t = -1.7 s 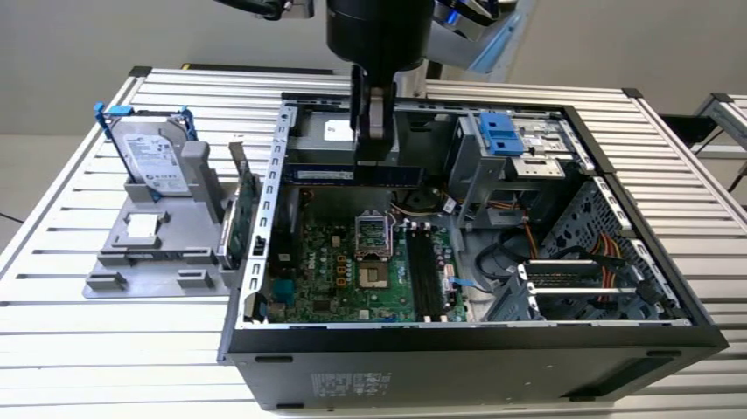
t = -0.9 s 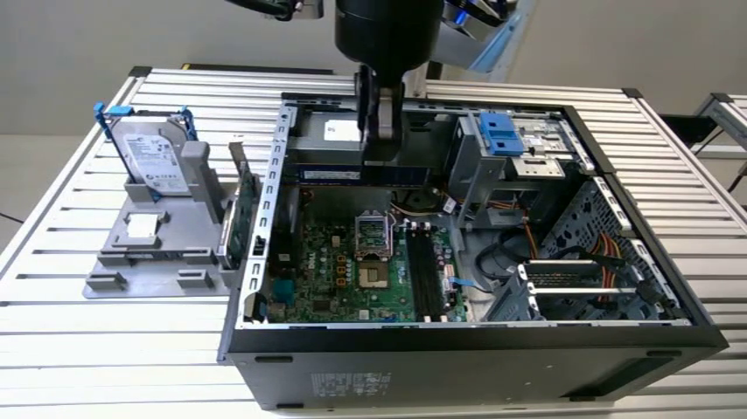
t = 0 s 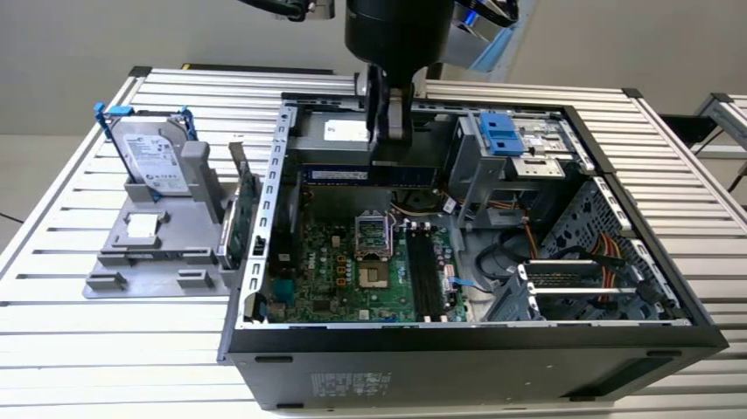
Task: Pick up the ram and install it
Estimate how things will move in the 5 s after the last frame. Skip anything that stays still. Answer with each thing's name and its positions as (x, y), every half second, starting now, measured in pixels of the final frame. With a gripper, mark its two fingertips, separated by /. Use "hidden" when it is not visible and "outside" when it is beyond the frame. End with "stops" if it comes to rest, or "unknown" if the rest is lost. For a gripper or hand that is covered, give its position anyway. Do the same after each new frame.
blue RAM stick: (370, 176) (375, 176) (380, 176) (385, 176) (392, 176) (398, 176) (405, 176) (411, 176) (416, 176) (422, 176) (428, 175)
gripper: (378, 175)/(378, 175) (382, 175)/(382, 175) (386, 175)/(386, 175) (392, 175)/(392, 175) (399, 175)/(399, 175) (405, 175)/(405, 175) (412, 175)/(412, 175) (416, 175)/(416, 175) (421, 175)/(421, 175) (428, 175)/(428, 175) (434, 175)/(434, 175)

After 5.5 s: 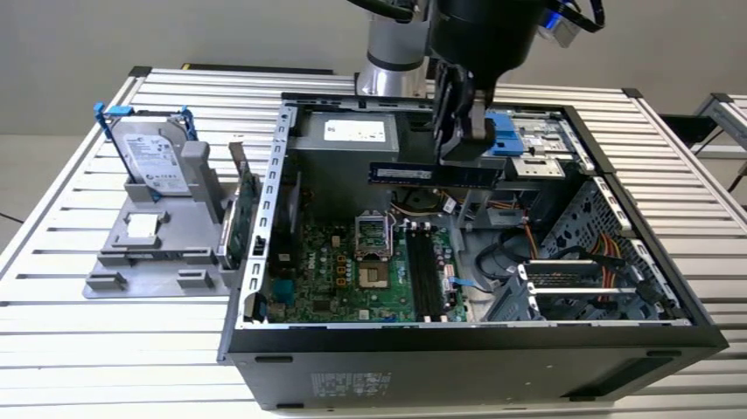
blue RAM stick: (434, 175) (441, 175) (447, 176) (454, 176) (460, 176) (464, 176) stops
gripper: (440, 174)/(440, 174) (447, 174)/(447, 174) (454, 174)/(454, 174) (460, 175)/(460, 175) (466, 175)/(466, 175) stops

